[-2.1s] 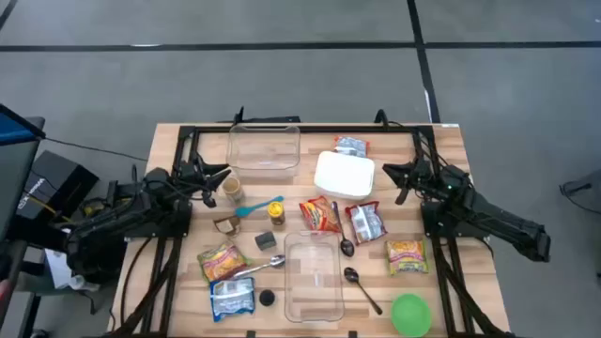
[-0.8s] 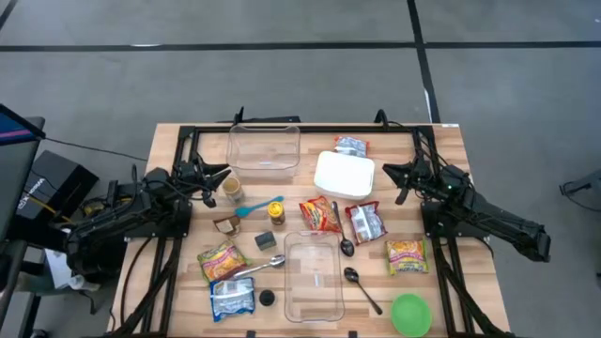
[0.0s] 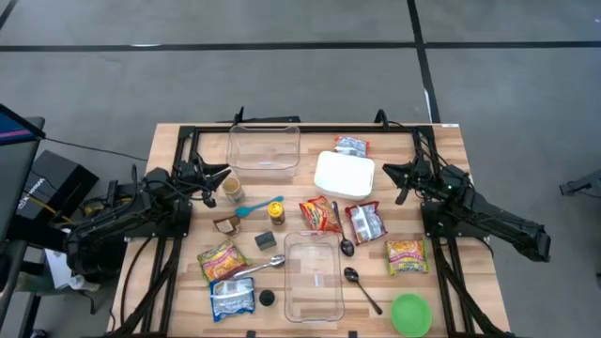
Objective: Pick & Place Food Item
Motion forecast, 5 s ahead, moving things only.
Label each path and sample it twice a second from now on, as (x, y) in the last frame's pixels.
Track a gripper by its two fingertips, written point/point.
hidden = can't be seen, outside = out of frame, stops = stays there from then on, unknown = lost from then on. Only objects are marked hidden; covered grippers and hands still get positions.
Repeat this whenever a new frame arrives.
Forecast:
robot's left gripper: (230, 166)/(231, 170) (230, 166)/(231, 170) (230, 166)/(231, 170) (230, 166)/(231, 170) (230, 166)/(231, 170) (218, 157)/(218, 160) (178, 150)/(176, 155) (194, 148)/(192, 153) (207, 148)/(205, 152) stops
robot's right gripper: (382, 167)/(383, 165) (382, 167)/(383, 165) (382, 167)/(383, 165) (382, 167)/(383, 165) (383, 166)/(384, 164) (395, 152)/(395, 151) (396, 151)/(395, 151) (399, 152)/(399, 152) (396, 156)/(396, 156) (391, 170)/(391, 170) (395, 187)/(395, 187)

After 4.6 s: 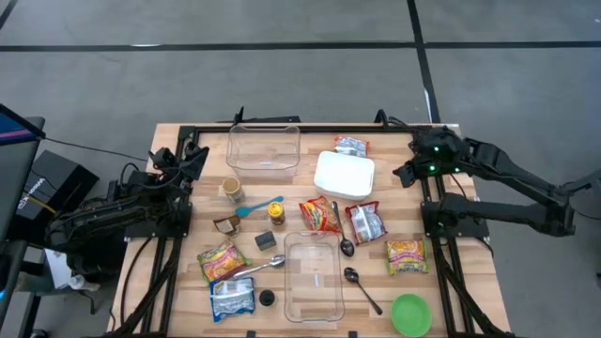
robot's right gripper: (393, 173)/(393, 173) (393, 190)/(393, 190) (386, 205)/(386, 205) (383, 203)/(383, 203) (376, 205)/(384, 200) (373, 205)/(379, 200) (373, 207)/(378, 203) (372, 206)/(374, 204) (373, 205)/(373, 205) stops

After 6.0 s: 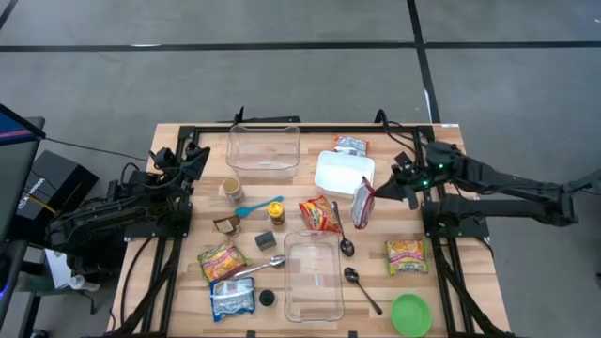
dark red and silver snack packet: (362, 203) (356, 202) (338, 226) (323, 250) (312, 257) (314, 251) (318, 251) (323, 253) (325, 251) stops
robot's right gripper: (372, 194)/(372, 194) (363, 196)/(363, 196) (343, 220)/(343, 220) (325, 246)/(325, 246) (314, 254)/(314, 254) (317, 244)/(317, 244) (327, 250)/(327, 250) (329, 248)/(329, 248) (331, 239)/(331, 239) (334, 245)/(334, 245) (339, 245)/(339, 245)

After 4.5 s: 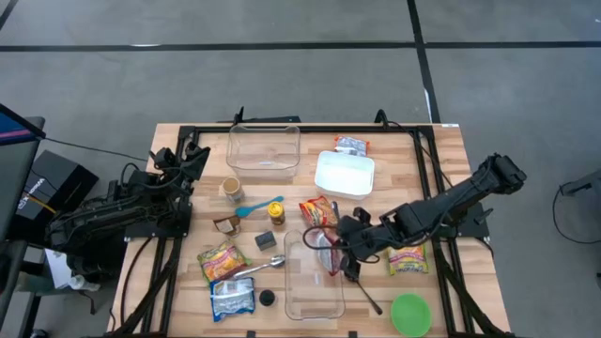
robot's right gripper: (334, 245)/(334, 245) (339, 245)/(339, 245) (340, 255)/(341, 253) (340, 257)/(342, 252) (338, 246)/(341, 241) (353, 225)/(356, 221) (387, 221)/(392, 216) (396, 242)/(400, 237) (393, 243)/(396, 239) (389, 238)/(391, 233) (390, 242)/(391, 237)

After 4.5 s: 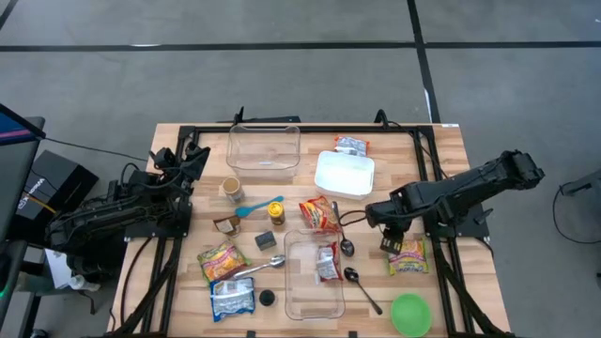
yellow and pink noodle packet: (407, 256) (407, 256) (407, 256) (407, 256) (407, 256) (408, 256) (408, 256) (408, 256) (405, 255) (396, 254) (382, 260)
robot's right gripper: (389, 238)/(391, 233) (390, 242)/(391, 237) (387, 246)/(389, 241) (384, 245)/(387, 238) (385, 246)/(389, 234) (385, 251)/(388, 239) (386, 249)/(388, 242) (387, 245)/(387, 245) (392, 247)/(392, 247) (391, 244)/(391, 244) (386, 250)/(386, 250)

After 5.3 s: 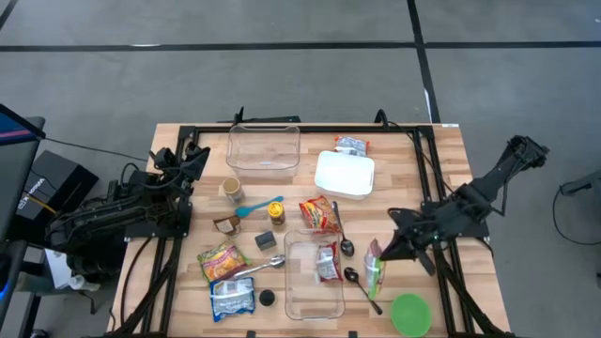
yellow and pink noodle packet: (375, 269) (365, 277) (353, 295) (342, 305) (334, 305) (330, 304) (331, 305) (332, 304) (339, 296) stops
robot's right gripper: (381, 261)/(381, 261) (375, 269)/(375, 269) (357, 290)/(357, 290) (339, 301)/(339, 301) (334, 303)/(334, 303) (334, 311)/(334, 311) (338, 311)/(338, 311) (340, 303)/(340, 303) (347, 287)/(347, 287) (345, 280)/(345, 280) (344, 278)/(345, 276)

